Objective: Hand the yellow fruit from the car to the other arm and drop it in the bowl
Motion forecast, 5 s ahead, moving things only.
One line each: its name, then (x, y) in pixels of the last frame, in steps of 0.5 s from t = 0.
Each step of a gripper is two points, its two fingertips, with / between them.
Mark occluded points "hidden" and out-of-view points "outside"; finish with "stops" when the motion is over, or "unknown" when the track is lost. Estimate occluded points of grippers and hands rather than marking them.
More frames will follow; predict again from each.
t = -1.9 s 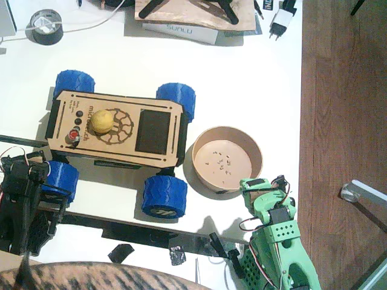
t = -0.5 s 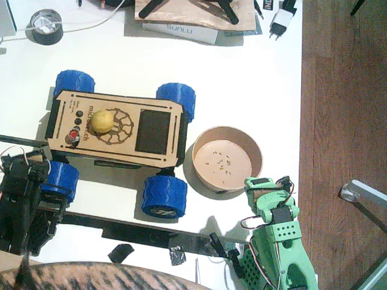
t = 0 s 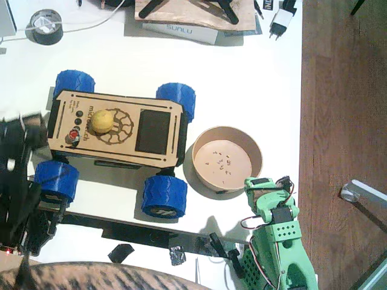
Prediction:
yellow fruit: (102, 121) (102, 121) (102, 121) (102, 121) (102, 121) (102, 121) (102, 121) (102, 121) (102, 121) (104, 122) (115, 130)
left gripper: (46, 140)/(46, 135) (66, 123)/(66, 117) (92, 129)/(97, 103) (97, 129)/(102, 98) (98, 130)/(103, 101) (99, 131)/(105, 104) (100, 132)/(107, 107) (100, 131)/(106, 109) (100, 131)/(105, 112) (102, 132)/(106, 112) (111, 142)/(114, 118)

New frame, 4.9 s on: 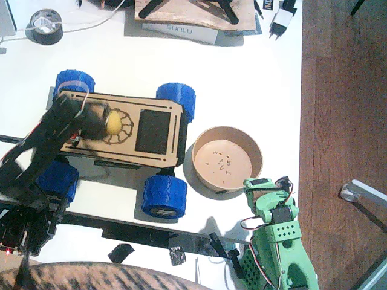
yellow fruit: (110, 123) (133, 161) (148, 193) (154, 210) (154, 211) (154, 210) (154, 210) (151, 212) (148, 213) (144, 211) (143, 210)
left gripper: (107, 134)/(109, 111) (129, 173)/(132, 147) (145, 205)/(148, 179) (152, 221)/(155, 196) (153, 222)/(155, 196) (154, 222)/(155, 196) (153, 222)/(155, 196) (151, 223)/(152, 197) (149, 224)/(150, 199) (145, 222)/(146, 198) (143, 221)/(145, 196)
right gripper: (245, 182)/(247, 186) (245, 182)/(247, 186) (245, 182)/(247, 186) (244, 182)/(246, 186) (241, 183)/(243, 187) (223, 191)/(225, 194) (195, 204)/(199, 205) (178, 209)/(184, 209) (160, 215)/(168, 214) (155, 214)/(166, 212) (154, 213)/(166, 211)

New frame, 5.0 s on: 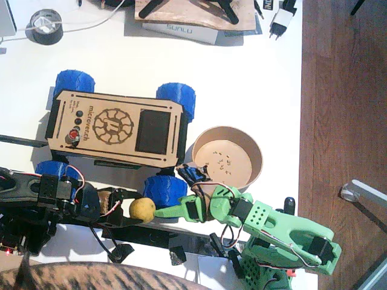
yellow fruit: (143, 210) (142, 209) (141, 208) (150, 211) stops
right gripper: (154, 213)/(166, 211) (154, 212)/(171, 205) (153, 211)/(175, 198) (154, 195)/(171, 178) (143, 181)/(162, 170) (134, 184)/(154, 177) (132, 192)/(151, 192) (133, 201)/(150, 205) (133, 204)/(150, 208) (135, 205)/(150, 209) (137, 205)/(150, 210)

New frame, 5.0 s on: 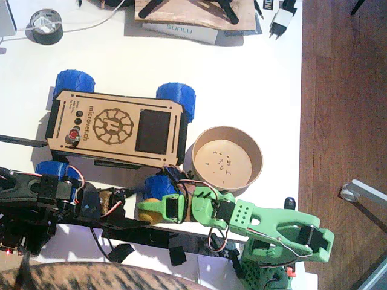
yellow fruit: (151, 212) (154, 207) (206, 147) (231, 140) (230, 147) (230, 146) (191, 143) stops
brown paper bowl: (227, 159) (227, 159) (227, 159) (227, 159) (227, 159) (227, 159) (207, 148) stops
left gripper: (150, 224)/(146, 190) (151, 223)/(141, 169) (141, 193)/(129, 144) (99, 176)/(88, 134) (57, 167)/(57, 158) (48, 173)/(48, 168) stops
right gripper: (137, 205)/(150, 210) (141, 201)/(154, 206) (203, 135)/(207, 150) (234, 129)/(230, 146) (234, 137)/(229, 153) (234, 135)/(229, 153) (236, 133)/(232, 153) (241, 139)/(238, 155) (246, 145)/(245, 156) (249, 154)/(250, 160) (244, 171)/(246, 176)

